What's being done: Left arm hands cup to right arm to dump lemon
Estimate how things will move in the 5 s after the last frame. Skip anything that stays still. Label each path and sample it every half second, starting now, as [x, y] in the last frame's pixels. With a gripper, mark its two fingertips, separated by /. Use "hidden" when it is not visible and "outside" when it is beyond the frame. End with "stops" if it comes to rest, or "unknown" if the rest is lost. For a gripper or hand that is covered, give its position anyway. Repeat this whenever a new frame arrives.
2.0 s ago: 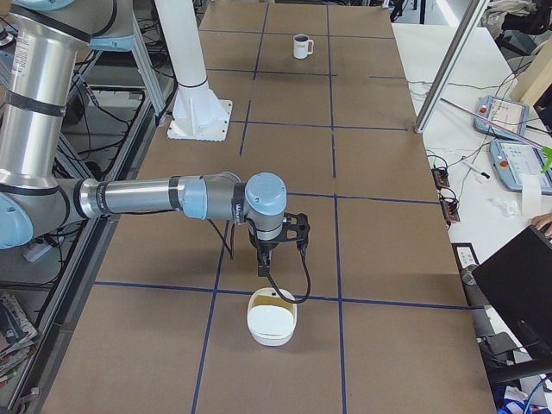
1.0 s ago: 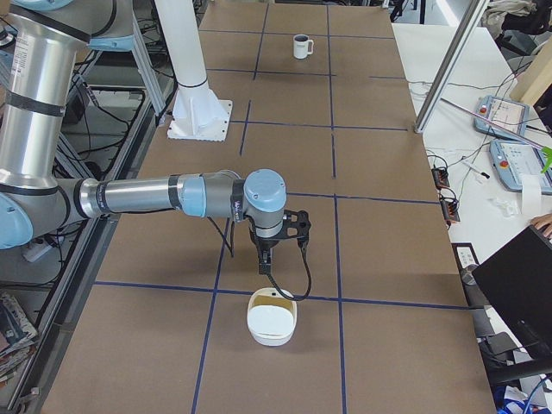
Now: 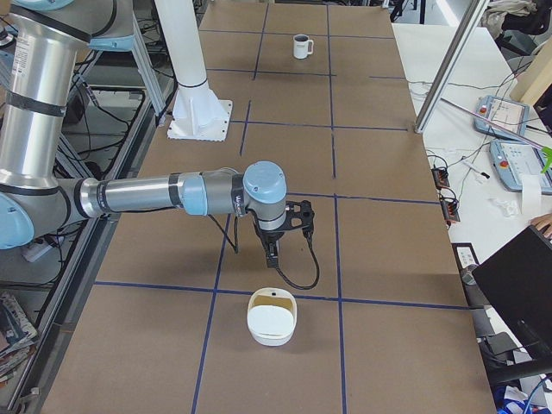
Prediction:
white mug: [302, 47] [302, 47] [302, 47] [302, 47] [302, 47] [306, 54] [311, 62] [316, 70] [320, 82] [315, 86] [306, 91]
robot's left gripper: outside [300, 7]/[299, 13] [300, 25]/[301, 31] [300, 36]/[300, 43] [300, 42]/[300, 45] [305, 45]/[305, 45] [312, 50]/[313, 51] [312, 66]/[313, 66] [316, 76]/[316, 76] [310, 81]/[310, 81] [299, 86]/[300, 87]
robot's right gripper: [272, 233]/[274, 262] [272, 230]/[274, 259] [273, 224]/[276, 253] [273, 222]/[277, 250] [274, 216]/[280, 244] [294, 193]/[304, 217] [314, 152]/[326, 171] [311, 118]/[323, 135] [294, 99]/[305, 112] [286, 95]/[298, 106] [285, 92]/[297, 103]

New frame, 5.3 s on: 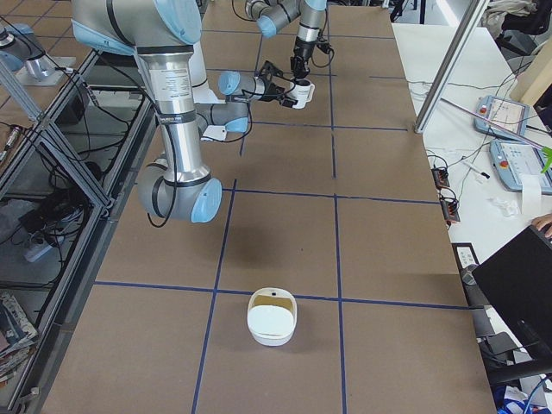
white mug: [301, 93] [298, 93] [296, 92] [295, 93] [295, 97] [297, 110] [299, 124] [296, 159] [287, 210] [280, 251] [277, 257]
robot's left gripper: [295, 87]/[296, 87] [291, 87]/[291, 87] [290, 86]/[290, 86] [289, 86]/[289, 86] [286, 82]/[291, 88] [284, 72]/[292, 80] [294, 60]/[303, 66] stops
robot's right gripper: [285, 92]/[297, 103] [285, 93]/[297, 103] [284, 93]/[297, 104] [285, 94]/[296, 104] [286, 97]/[297, 106] [286, 101]/[297, 109] [288, 119]/[298, 129] [296, 153]/[304, 166] [290, 213]/[296, 233] [274, 242]/[275, 269] [269, 245]/[266, 268]

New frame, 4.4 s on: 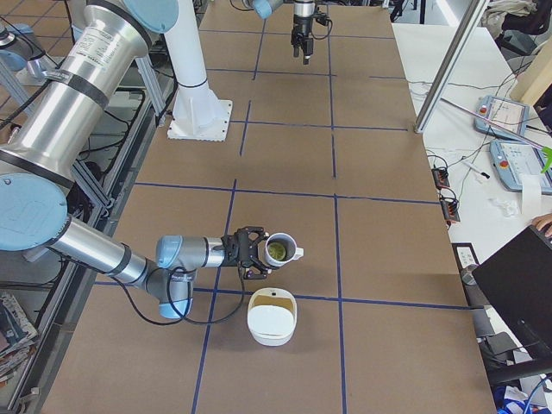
white mug: [281, 249] [277, 256] [274, 263] [272, 267] [270, 270] [273, 266] [279, 257] [285, 249] [301, 229] [322, 204] [337, 181]
yellow lemon: [277, 251] hidden hidden hidden [267, 304] hidden hidden hidden hidden hidden hidden
robot's right gripper: [277, 241]/[279, 266] [268, 245]/[265, 269] [277, 247]/[271, 262] [272, 258]/[265, 262] [274, 263]/[265, 256] [274, 269]/[265, 257] [272, 264]/[262, 253] [283, 241]/[275, 245] [305, 218]/[296, 227] [324, 193]/[313, 204] [342, 164]/[332, 180]

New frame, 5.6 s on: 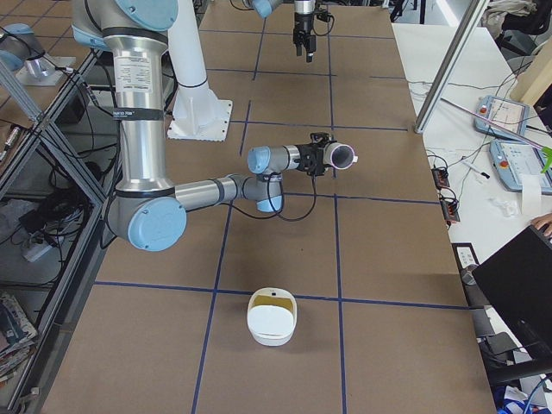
white mug: [340, 156] [328, 134] [316, 111] [310, 100] [308, 95] [307, 90] [305, 87] [304, 85] [302, 83] [304, 71] [306, 55]
robot's left gripper: [300, 58]/[310, 63] [305, 61]/[314, 66] [308, 65]/[318, 72] [305, 70]/[314, 77] [300, 74]/[308, 82] [299, 77]/[306, 83] [301, 81]/[302, 81] [301, 80]/[301, 80] [299, 75]/[299, 75] [301, 63]/[302, 64] [304, 47]/[304, 47]
robot's right gripper: [335, 143]/[333, 164] [323, 129]/[328, 148] [309, 109]/[316, 123] [303, 102]/[311, 111] [302, 96]/[310, 105] [301, 92]/[309, 100] [297, 93]/[306, 101] [294, 95]/[303, 104] [293, 95]/[302, 104] [293, 95]/[302, 104] [298, 99]/[307, 108]

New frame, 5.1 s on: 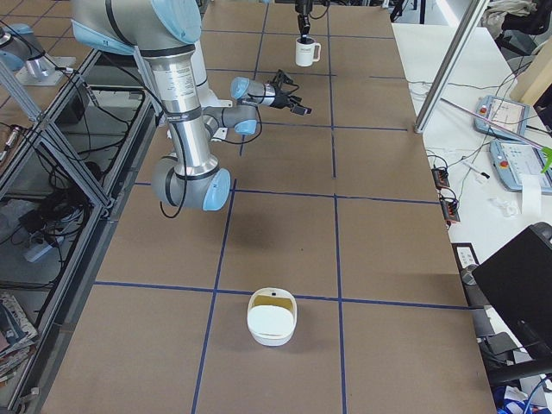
white mug: [306, 52] [308, 46] [310, 41] [311, 36] [307, 40] [302, 44] [298, 47] stops
robot's left gripper: [304, 44]/[304, 45] [308, 31]/[309, 32] [311, 28]/[311, 28] [309, 30]/[309, 31] [305, 34]/[305, 34] [301, 38]/[301, 38] [297, 41]/[297, 41] [296, 33]/[296, 38] [296, 17]/[295, 23] [299, 3]/[296, 9] outside/[297, 1]
robot's right gripper: [301, 102]/[311, 112] [319, 124]/[329, 135] [331, 144]/[342, 158] [326, 172]/[333, 193] [318, 181]/[323, 205] [317, 180]/[323, 204] [317, 179]/[323, 203] [316, 180]/[321, 204] [296, 199]/[298, 225] [272, 221]/[273, 248] [263, 242]/[265, 271]

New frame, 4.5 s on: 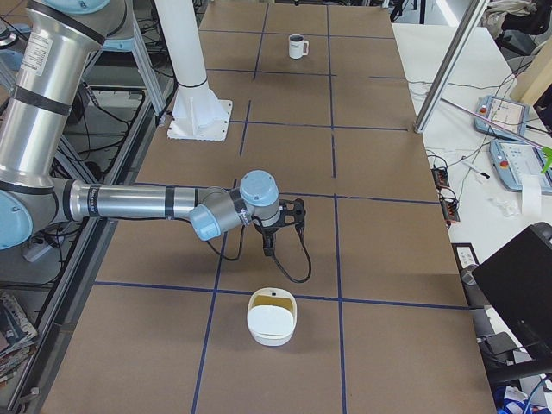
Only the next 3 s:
robot's left gripper: [299, 2]/[296, 9] outside/[297, 1] outside outside stops
robot's right gripper: [272, 223]/[272, 250] [262, 244]/[264, 272] [251, 252]/[253, 282] [249, 256]/[249, 286] [250, 255]/[250, 285] [252, 251]/[254, 281] [252, 250]/[254, 280]

